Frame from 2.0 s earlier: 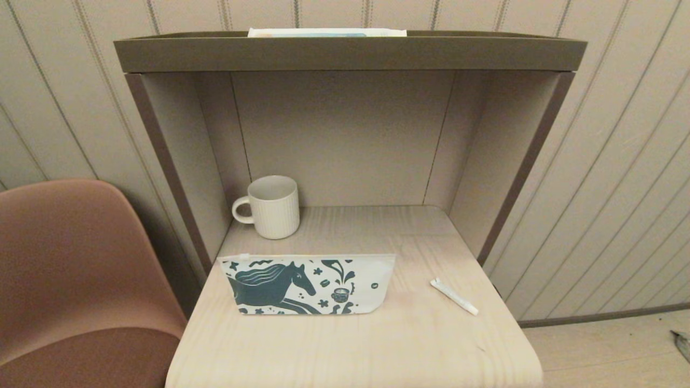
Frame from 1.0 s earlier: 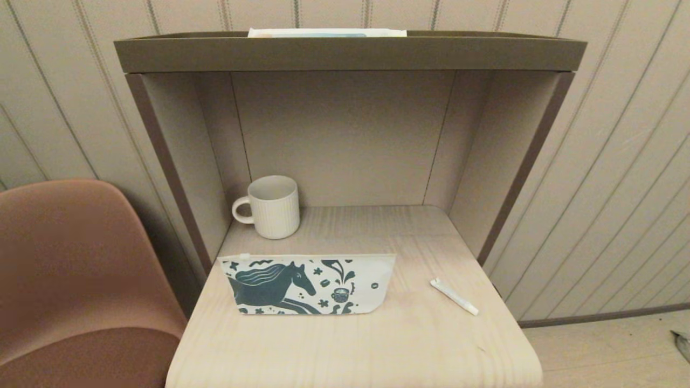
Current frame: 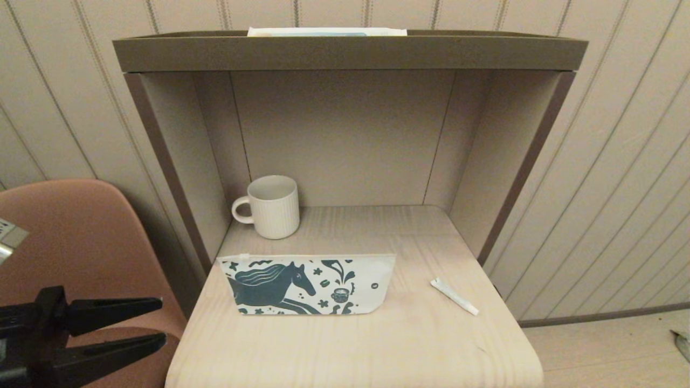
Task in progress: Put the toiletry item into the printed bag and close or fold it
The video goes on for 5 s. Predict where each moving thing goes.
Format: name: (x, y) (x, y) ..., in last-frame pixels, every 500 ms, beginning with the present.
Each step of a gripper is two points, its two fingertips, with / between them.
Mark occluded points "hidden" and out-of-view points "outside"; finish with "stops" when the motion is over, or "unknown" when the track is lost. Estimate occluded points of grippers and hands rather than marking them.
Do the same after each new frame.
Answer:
horse-print zip bag: (308, 285) (308, 285) (308, 285) (308, 285) (308, 285) (308, 285) (309, 287) (310, 289) (316, 266) (391, 269) (410, 314)
robot's left gripper: (162, 300)/(164, 333) (177, 263)/(193, 309) (208, 262)/(222, 313) (239, 262)/(252, 315) (254, 253)/(267, 304) (257, 253)/(270, 304) (258, 263)/(267, 300) (266, 289)/(266, 290) (270, 272)/(270, 273) (330, 272)/(330, 274) (355, 310)/(356, 312)

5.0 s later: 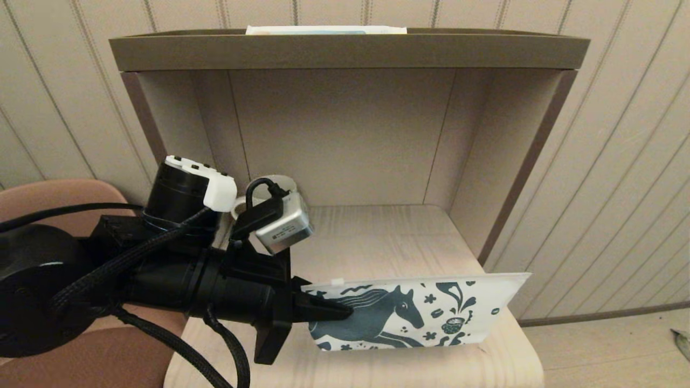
horse-print zip bag: (410, 314) (423, 318) (442, 344) (445, 349) (445, 351) (437, 358) (436, 350) (438, 338) (438, 336) (438, 336) (445, 338)
robot's left gripper: (355, 310)/(356, 312) (367, 312)/(368, 313) (378, 332)/(378, 334) (380, 339)/(381, 341) (382, 343)/(382, 345) (372, 353)/(372, 355) (370, 327)/(371, 330) (373, 322)/(373, 324) stops
robot's right gripper: outside (681, 335)/(679, 331) (534, 286)/(533, 283) (474, 303)/(473, 257) (424, 374)/(413, 290) (389, 373)/(381, 275) (399, 373)/(385, 266) (363, 342)/(363, 250) (361, 349)/(362, 256) (361, 333)/(361, 267) (362, 307)/(362, 302)

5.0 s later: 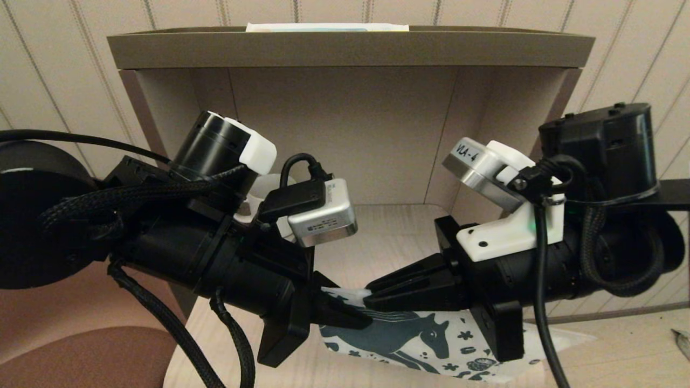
horse-print zip bag: (445, 338) (449, 346) (453, 347) (453, 347) (455, 357) (457, 351) (458, 348) (453, 349) (425, 334) (376, 291) (367, 288)
robot's left gripper: (374, 319)/(374, 322) (373, 323)/(373, 325) (372, 323)/(372, 326) (368, 327)/(369, 329) (367, 325)/(367, 328) (363, 327)/(363, 330) (363, 321)/(363, 323) (363, 325)/(364, 327) (361, 313)/(361, 315) (333, 280)/(333, 282) (307, 271)/(308, 273)
robot's right gripper: (362, 307)/(362, 302) (370, 309)/(369, 303) (415, 307)/(414, 302) (490, 307)/(488, 301) (538, 330)/(535, 324) (569, 326)/(567, 319) (580, 324)/(579, 318) (588, 340)/(577, 306) (592, 307)/(566, 251) (518, 214)/(537, 211) (498, 248)/(532, 228)

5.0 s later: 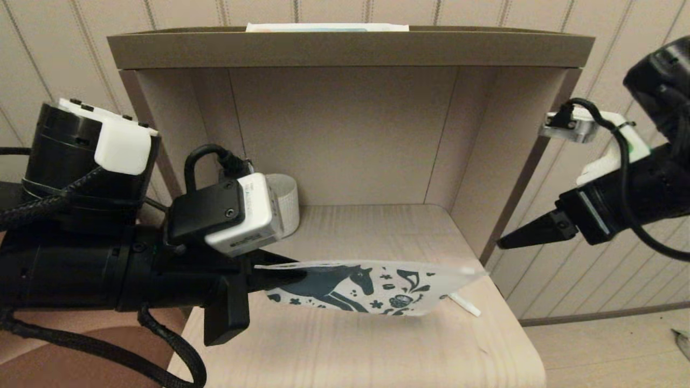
horse-print zip bag: (367, 288) (355, 289) (357, 272) (361, 282) (364, 293) (365, 292) (365, 294) (365, 294) (365, 296) (365, 303) (364, 305)
small white toiletry tube: (455, 297) (455, 297) (455, 297) (455, 297) (455, 297) (455, 297) (455, 297) (457, 297) (464, 289) (471, 273) (459, 287)
robot's left gripper: (307, 271)/(308, 273) (301, 273)/(302, 275) (307, 261)/(307, 263) (310, 279)/(310, 281) (310, 280)/(310, 282) (310, 279)/(311, 281) (311, 281)/(312, 283) (311, 280)/(311, 282) (311, 281)/(311, 283) (313, 290)/(314, 293) (314, 293)/(315, 295)
robot's right gripper: (498, 248)/(532, 228) (463, 271)/(495, 242) (449, 280)/(481, 251) (452, 295)/(484, 265) (459, 314)/(490, 279) (452, 320)/(482, 285) (445, 321)/(475, 285) (454, 313)/(465, 299) (465, 300)/(466, 299) (483, 268)/(485, 266) (460, 308)/(460, 304)

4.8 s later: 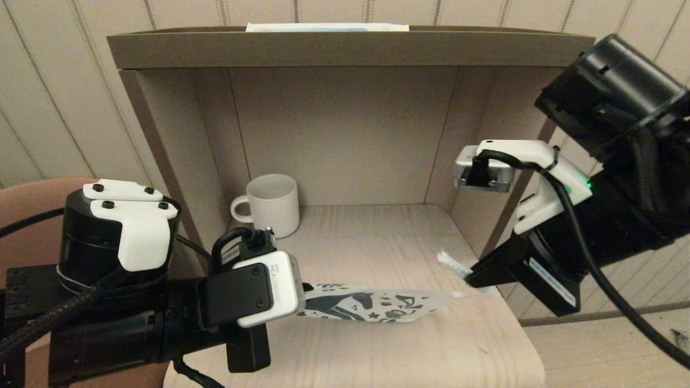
horse-print zip bag: (365, 303) (362, 308) (355, 274) (348, 236) (350, 244) (352, 256) (354, 253) (353, 254) (351, 256) (350, 258) (348, 261)
small white toiletry tube: (466, 273) (450, 308) (444, 306) (440, 301) (438, 294) (436, 286) (442, 295) (433, 303) (430, 301) (428, 298) (421, 299)
robot's left gripper: (315, 292)/(315, 294) (314, 298)/(314, 300) (302, 252)/(303, 254) (305, 232)/(306, 234) (316, 240)/(317, 242) (318, 246)/(319, 247) (319, 246)/(320, 248) (319, 247)/(319, 249) (318, 251)/(319, 252) stops
robot's right gripper: (469, 286)/(470, 283) (449, 323)/(450, 319) (472, 333)/(473, 329) (442, 316)/(443, 313) (424, 280)/(426, 278) (434, 295)/(436, 293) (442, 307)/(443, 305) (434, 315)/(436, 313) (430, 316)/(432, 314) (430, 313)/(432, 311) (422, 308)/(424, 307)

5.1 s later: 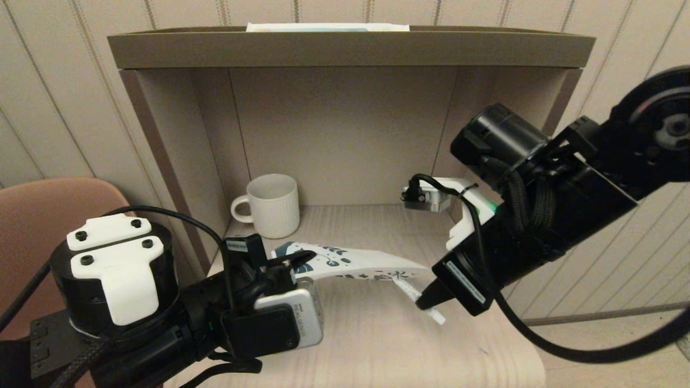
horse-print zip bag: (347, 262) (349, 264) (348, 264) (345, 266) (344, 265) (346, 258) (342, 248) (339, 237) (337, 248) (335, 261) (336, 269)
small white toiletry tube: (418, 300) (435, 298) (429, 300) (418, 307) (415, 306) (421, 288) (431, 269) (440, 250) (440, 260) (440, 272) (442, 274)
robot's left gripper: (317, 256)/(318, 258) (317, 258)/(317, 260) (317, 259)/(317, 261) (317, 259)/(317, 261) (316, 264)/(316, 266) (318, 246)/(319, 247) (302, 241)/(303, 242) (296, 238)/(297, 239) (300, 247)/(301, 248) (293, 243)/(307, 259) (283, 227)/(312, 261)
robot's right gripper: (421, 309)/(422, 307) (434, 309)/(436, 307) (438, 307)/(439, 305) (417, 318)/(419, 316) (414, 325)/(415, 323) (430, 279)/(432, 277) (453, 250)/(454, 249) (446, 253)/(448, 253) (443, 264)/(444, 264) (437, 274)/(455, 266) (441, 283)/(471, 267)

